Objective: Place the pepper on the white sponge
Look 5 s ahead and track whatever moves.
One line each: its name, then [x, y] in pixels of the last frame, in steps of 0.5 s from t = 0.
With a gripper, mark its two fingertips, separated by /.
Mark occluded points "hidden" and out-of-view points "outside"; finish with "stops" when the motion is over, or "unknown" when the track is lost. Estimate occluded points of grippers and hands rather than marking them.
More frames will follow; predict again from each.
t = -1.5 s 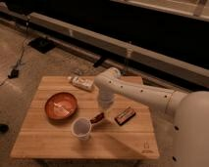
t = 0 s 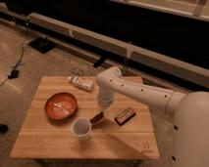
dark red pepper: [97, 118] [99, 115] [101, 108] [105, 102] [109, 97] [113, 91] [116, 85] [120, 79] [117, 80] [114, 80] [111, 80]
robot's right gripper: [102, 113]/[100, 110] [106, 108]/[104, 105] [110, 100]/[108, 97] [115, 93]/[114, 89] [116, 87]/[115, 84] [120, 84]/[119, 81] [124, 81]/[123, 78] [126, 77]/[125, 73] [119, 78]/[118, 74] [116, 78]/[116, 75] [116, 79]/[115, 75]

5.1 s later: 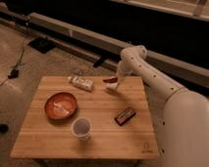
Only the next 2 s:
dark red pepper: [111, 80] [106, 82] [106, 82] [111, 78] [114, 78]
robot's right gripper: [116, 79]/[115, 76] [112, 80]/[111, 77] [113, 78]/[112, 75] [117, 76]/[117, 72] [120, 80]/[119, 70]

